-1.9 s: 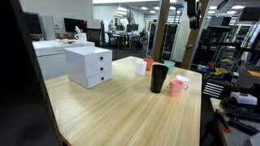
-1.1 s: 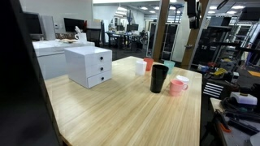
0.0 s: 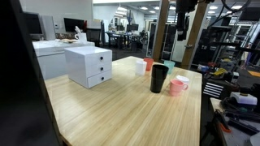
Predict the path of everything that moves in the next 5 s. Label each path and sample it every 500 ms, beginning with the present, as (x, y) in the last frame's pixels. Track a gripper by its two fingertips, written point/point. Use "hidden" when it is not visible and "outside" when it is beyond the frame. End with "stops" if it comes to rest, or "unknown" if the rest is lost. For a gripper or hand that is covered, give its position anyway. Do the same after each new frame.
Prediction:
small white mug: (181, 82) (181, 82) (181, 82) (181, 82) (181, 82) (183, 82) (183, 82) (183, 80) (180, 69) (167, 54) (153, 49)
black robot gripper: (180, 40)/(184, 39) (181, 52)/(186, 50) (183, 65)/(189, 62) (185, 74)/(194, 71) (185, 77)/(194, 74) (185, 79)/(191, 77) (185, 79)/(189, 79) (185, 78)/(187, 77) (182, 66)/(184, 65) (170, 50)/(172, 50) (155, 45)/(157, 45)

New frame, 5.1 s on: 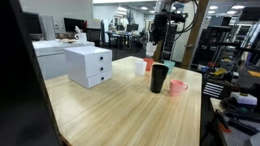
small white mug: (151, 49) (144, 52) (142, 56) (141, 60) (141, 62) stops
black robot gripper: (154, 45)/(156, 45) (146, 48)/(148, 48) (144, 52)/(146, 52) (142, 56)/(144, 56) (142, 58)/(144, 58) (143, 59)/(145, 59) (142, 61)/(148, 59) (141, 54)/(150, 53) (152, 52)/(157, 51) (165, 52)/(166, 50) (174, 60)/(177, 59)

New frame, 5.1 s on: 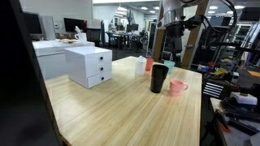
pink mug: (177, 88) (177, 88) (177, 88) (177, 88) (177, 88) (177, 88) (177, 88) (174, 86) (167, 77) (160, 66) (152, 56)
black robot gripper: (175, 61)/(179, 61) (179, 67)/(184, 67) (182, 70)/(188, 73) (184, 74)/(191, 78) (182, 76)/(188, 81) (178, 76)/(183, 81) (176, 79)/(177, 82) (173, 80)/(174, 81) (167, 71)/(168, 73) (161, 61)/(161, 63) (154, 51)/(154, 52)

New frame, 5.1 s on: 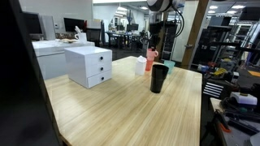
pink mug: (151, 54) (148, 55) (146, 59) (145, 60) (145, 60) (145, 60) (145, 60) (146, 60) (146, 60) (148, 54) (156, 47)
orange plastic cup: (148, 64) (147, 64) (146, 64) (144, 64) (144, 64) (144, 64) (144, 65) (144, 65) (145, 64) (147, 58) (154, 52)
black robot gripper: (153, 50)/(154, 51) (149, 50)/(150, 51) (147, 54)/(147, 55) (146, 55)/(146, 56) (146, 55)/(146, 57) (144, 56)/(148, 58) (143, 56)/(148, 59) (143, 57)/(147, 59) (144, 58)/(146, 59) (147, 51)/(148, 52) (154, 44)/(156, 46)

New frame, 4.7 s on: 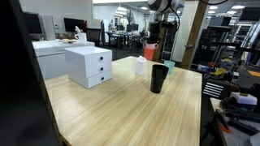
pink mug: (150, 49) (161, 46) (169, 47) (173, 48) (174, 49) (175, 51) (174, 55) (171, 62) stops
orange plastic cup: (149, 54) (159, 51) (167, 52) (171, 53) (173, 53) (173, 56) (172, 59) (171, 66) stops
black robot gripper: (149, 46)/(150, 47) (159, 43)/(161, 44) (167, 43)/(168, 44) (171, 44)/(173, 45) (173, 45)/(174, 46) (173, 47)/(174, 48) (172, 49)/(175, 51) (169, 53)/(177, 56) (169, 55)/(180, 58) (169, 58)/(178, 61) (170, 60)/(174, 61)

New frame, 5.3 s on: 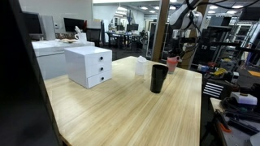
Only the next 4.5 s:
pink mug: (173, 62) (167, 56) (160, 49) (151, 44) (150, 43) (156, 40) (162, 42) (166, 48) (165, 50) (164, 57)
orange plastic cup: (172, 66) (166, 61) (159, 54) (150, 51) (149, 50) (155, 48) (162, 50) (166, 55) (164, 58) (163, 65)
teal plastic cup: (171, 67) (165, 63) (159, 56) (150, 53) (148, 53) (155, 51) (161, 53) (165, 59) (164, 61) (162, 68)
black robot gripper: (171, 59)/(173, 60) (165, 54)/(167, 55) (159, 46)/(161, 47) (150, 40)/(151, 41) (150, 37)/(151, 38) (157, 34)/(158, 35) (163, 35)/(164, 37) (166, 41)/(167, 42) (165, 44)/(167, 45) (164, 51)/(166, 49)

